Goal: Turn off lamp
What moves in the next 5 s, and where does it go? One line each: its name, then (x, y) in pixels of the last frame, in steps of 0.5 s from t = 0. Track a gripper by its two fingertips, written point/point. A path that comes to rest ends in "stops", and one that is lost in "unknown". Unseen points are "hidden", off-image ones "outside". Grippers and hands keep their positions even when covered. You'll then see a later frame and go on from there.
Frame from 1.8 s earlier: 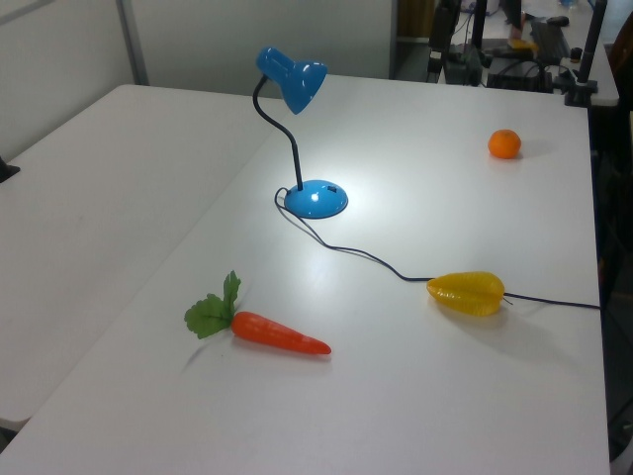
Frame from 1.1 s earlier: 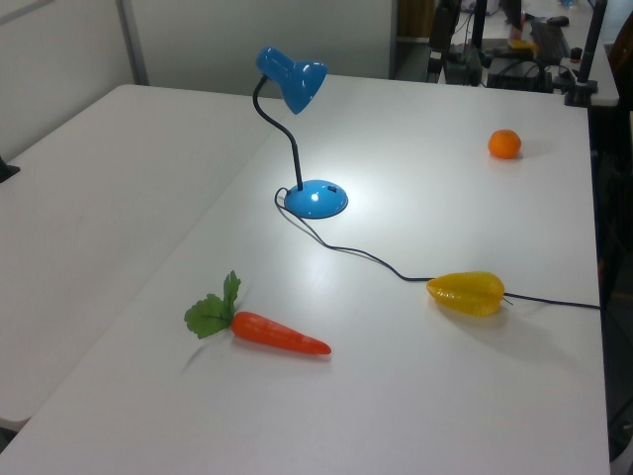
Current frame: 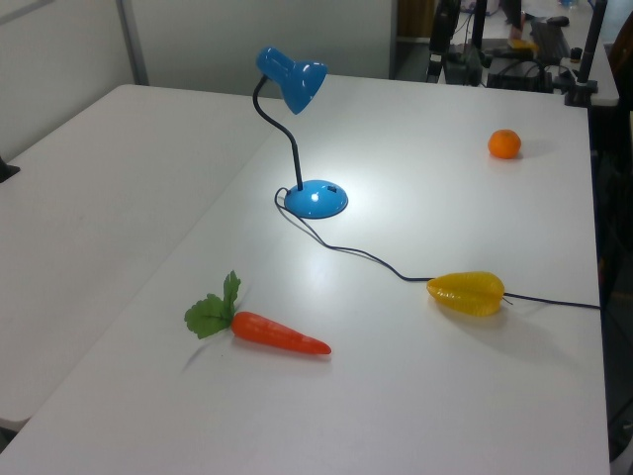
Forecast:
gripper: (439, 61)/(433, 73) (436, 67)/(433, 73) (431, 70)/(431, 70) (430, 73)/(430, 73) (425, 96)/(425, 96) (414, 132)/(414, 132) (401, 151)/(401, 152) (380, 165)/(380, 165) (358, 173)/(358, 173) (347, 179)/(346, 179) (344, 184)/(344, 184)

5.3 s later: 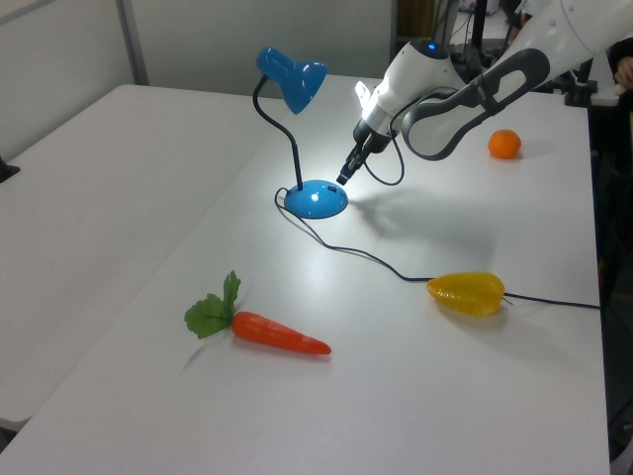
gripper: (341, 182)/(341, 182) (337, 185)/(337, 185) (336, 186)/(336, 186) (336, 186)/(336, 186) (337, 188)/(337, 188) (337, 188)/(337, 189) (348, 194)/(348, 194) (387, 175)/(386, 177) (429, 123)/(422, 137) (457, 74)/(440, 89) (451, 70)/(433, 85)

